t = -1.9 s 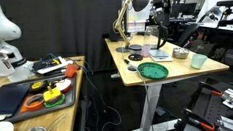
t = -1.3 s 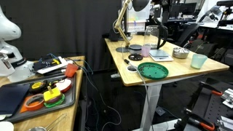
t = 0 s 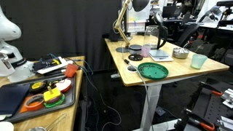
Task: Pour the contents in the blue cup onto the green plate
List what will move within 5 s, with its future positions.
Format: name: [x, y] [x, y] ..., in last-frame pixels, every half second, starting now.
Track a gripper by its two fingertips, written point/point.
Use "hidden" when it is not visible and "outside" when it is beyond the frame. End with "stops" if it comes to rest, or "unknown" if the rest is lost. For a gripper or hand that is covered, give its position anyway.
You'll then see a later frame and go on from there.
gripper: [184, 22]/[177, 15] [183, 15]/[173, 10] [192, 20]/[178, 17] [190, 21]/[178, 16] [190, 21]/[178, 16] [190, 31]/[178, 26] [187, 40]/[174, 36] [187, 45]/[175, 39] [188, 48]/[176, 42] [188, 49]/[176, 43] [195, 53]/[182, 49]

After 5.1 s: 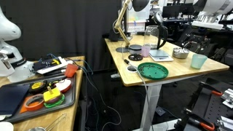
light blue plastic cup: [198, 61] [198, 61] [198, 61] [198, 61] [198, 61] [198, 61] [198, 61] [196, 60] [194, 59] [191, 58] [188, 56]
gripper: [198, 53]/[183, 49] [203, 51]/[187, 49] [206, 55]/[190, 53] [208, 58]/[192, 55] [209, 57]/[192, 55] [207, 58]/[191, 55] [208, 59]/[192, 56] [206, 58]/[190, 56] [205, 59]/[189, 57] [200, 58]/[188, 56] [196, 56]/[184, 53]

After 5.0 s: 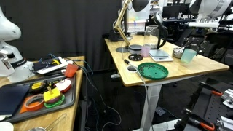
light blue plastic cup: [188, 56] [181, 53] [176, 51] [174, 49] [174, 49] [175, 50] [173, 51] [169, 54] [170, 57] [171, 57] [170, 55]
gripper: [196, 56]/[184, 53] [189, 53]/[177, 51] [182, 50]/[171, 48] [181, 49]/[170, 47] [181, 49]/[170, 47] [181, 50]/[170, 48] [180, 49]/[169, 49] [172, 52]/[164, 52] [175, 56]/[166, 57] [175, 56]/[166, 57] [173, 53]/[165, 54]

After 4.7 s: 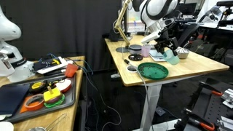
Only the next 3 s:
light blue plastic cup: [171, 57] [170, 53] [167, 54] [164, 55] [162, 57] stops
gripper: [175, 55]/[166, 57] [172, 51]/[164, 53] [170, 50]/[165, 53] [166, 50]/[162, 54] [162, 55]/[158, 59] [161, 56]/[158, 60] [161, 56]/[158, 60]

